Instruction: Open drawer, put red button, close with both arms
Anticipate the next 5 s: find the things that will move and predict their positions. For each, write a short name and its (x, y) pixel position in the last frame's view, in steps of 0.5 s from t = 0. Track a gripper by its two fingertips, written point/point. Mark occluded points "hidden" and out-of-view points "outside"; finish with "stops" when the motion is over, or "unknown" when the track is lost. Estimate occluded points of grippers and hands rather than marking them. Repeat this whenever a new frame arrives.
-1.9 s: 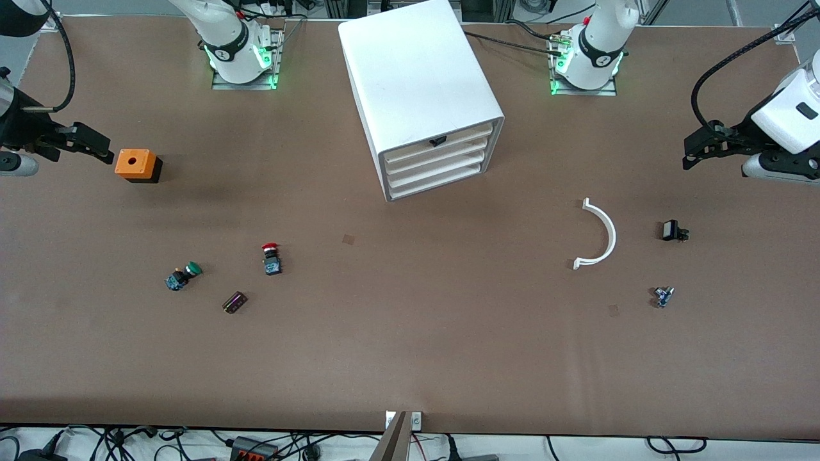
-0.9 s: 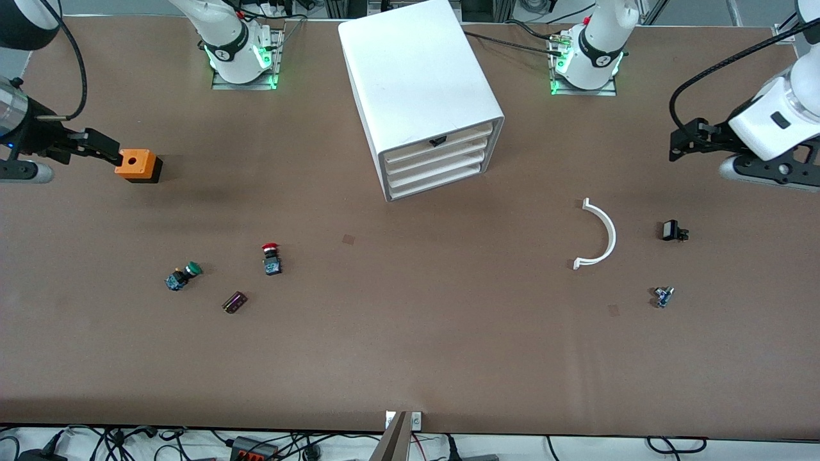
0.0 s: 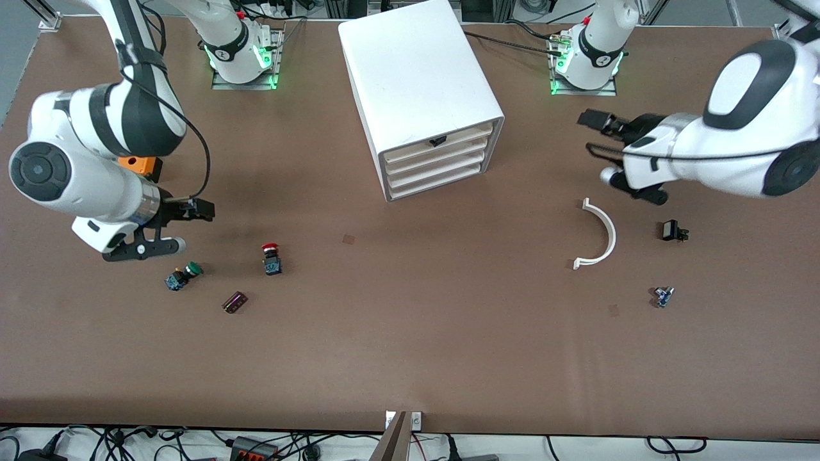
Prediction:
white cabinet drawer: (430, 124) (430, 124) (430, 124) (430, 124) (430, 124) (431, 126) (437, 148) (444, 175) stops
robot's left gripper: (580, 120)/(613, 136) (507, 158)/(526, 178) (480, 152)/(489, 172) (462, 149)/(464, 165) (453, 149)/(453, 159) (453, 150)/(453, 153) (458, 168)/(459, 171) (474, 202)/(474, 206) (496, 201)/(504, 216) (540, 213)/(564, 223) (595, 229)/(632, 240)
robot's right gripper: (166, 223)/(208, 218) (210, 246)/(247, 240) (236, 256)/(271, 248) (248, 266)/(280, 257) (251, 266)/(283, 256) (255, 265)/(284, 256) (263, 264)/(277, 259) (256, 282)/(272, 276) (282, 287)/(298, 279) (336, 255)/(353, 246) (391, 240)/(408, 231)

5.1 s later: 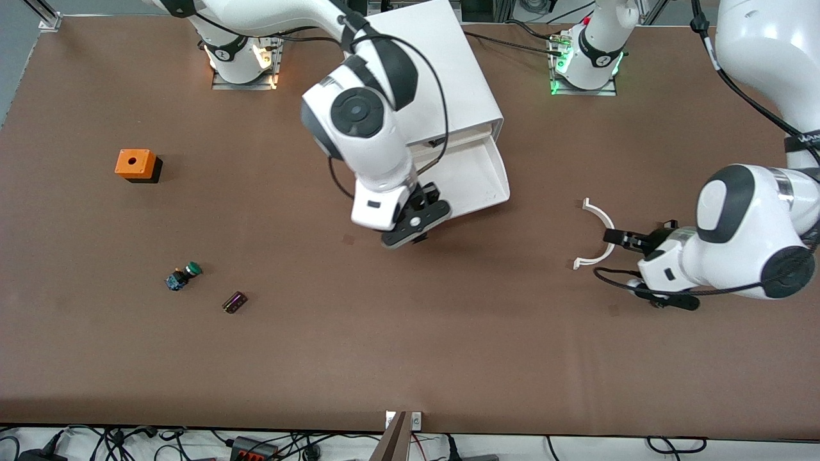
white cabinet drawer: (446, 181) (446, 181) (446, 181) (446, 181) (446, 181) (446, 181) (446, 181) (446, 181) (445, 179) (442, 168) (434, 141)
robot's left gripper: (604, 235)/(641, 245) (613, 260)/(648, 267) (611, 261)/(647, 268) (609, 261)/(645, 267) (609, 262)/(645, 267) (606, 262)/(642, 266) (563, 259)/(600, 258) (500, 251)/(535, 245) (461, 232)/(495, 223) (447, 210)/(481, 203) (444, 179)/(477, 173)
robot's right gripper: (403, 233)/(419, 224) (430, 214)/(445, 205) (440, 203)/(454, 194) (434, 193)/(448, 185) (434, 191)/(452, 181) (426, 203)/(463, 190) (335, 253)/(379, 251) (204, 269)/(251, 270) (122, 246)/(172, 248) (38, 222)/(86, 225) (48, 202)/(97, 202)

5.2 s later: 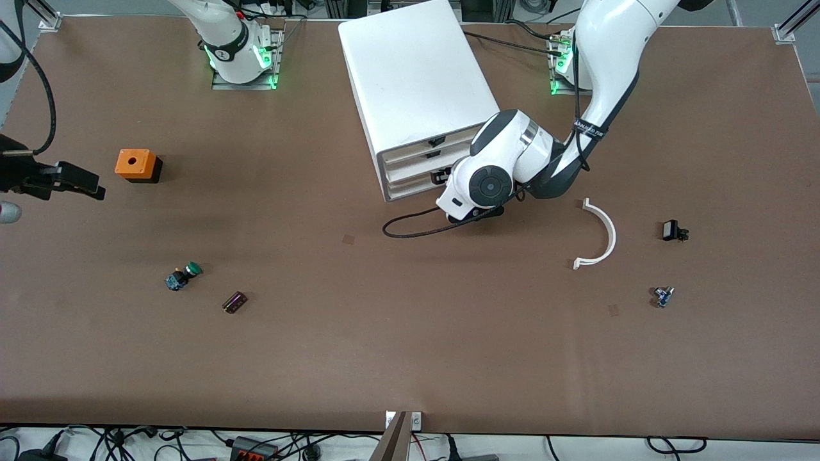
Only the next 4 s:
robot's left gripper: (442, 172)/(475, 167) (438, 166)/(472, 160) (454, 183)/(489, 177) (543, 218)/(585, 216) (627, 197)/(676, 205) (679, 185)/(733, 196) (676, 182)/(727, 190) (678, 176)/(729, 183) (676, 170)/(728, 178)
robot's right gripper: (52, 195)/(101, 195) (65, 178)/(112, 178) (58, 176)/(107, 176) (57, 170)/(107, 170) (63, 168)/(112, 168) stops

